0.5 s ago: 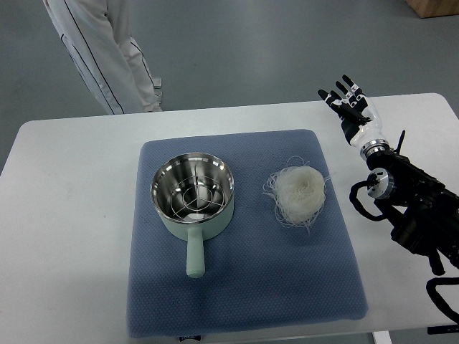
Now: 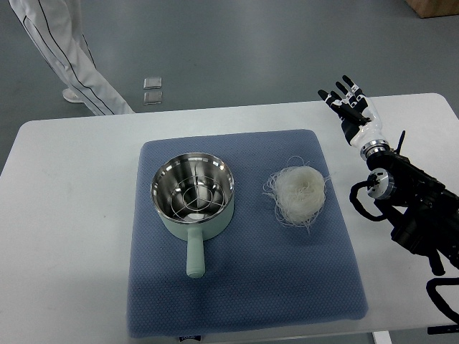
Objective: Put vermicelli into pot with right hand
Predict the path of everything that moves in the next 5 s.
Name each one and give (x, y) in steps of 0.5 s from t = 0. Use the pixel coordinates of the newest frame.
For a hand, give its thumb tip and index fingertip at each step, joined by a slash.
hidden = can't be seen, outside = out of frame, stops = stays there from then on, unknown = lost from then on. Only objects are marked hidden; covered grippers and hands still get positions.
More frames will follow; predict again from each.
white vermicelli bundle: (298, 193) (298, 193) (298, 193) (298, 193) (298, 193) (298, 193) (298, 193) (298, 193) (297, 193) (296, 193) (292, 184)
black and white robot hand: (319, 92)/(344, 76) (318, 85)/(343, 69) (317, 78)/(342, 61) (319, 78)/(343, 51) (313, 93)/(325, 49) (309, 141)/(294, 90) (323, 189)/(281, 149) (319, 209)/(279, 173) (313, 204)/(281, 174) (306, 198)/(282, 174) (299, 184)/(282, 165)

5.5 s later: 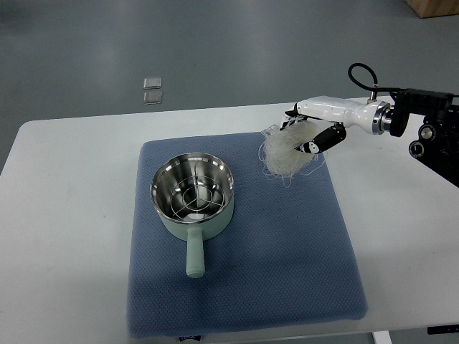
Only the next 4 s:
white vermicelli bundle: (288, 149) (247, 107) (199, 153) (183, 183) (186, 191) stops
black and white robot hand: (296, 148)/(281, 128) (255, 107)/(238, 83) (208, 152)/(189, 129) (192, 181)/(168, 156) (196, 182)/(156, 142) (200, 155)/(166, 110) (236, 132)/(223, 96) (271, 109)/(280, 81) (293, 95)/(314, 72)

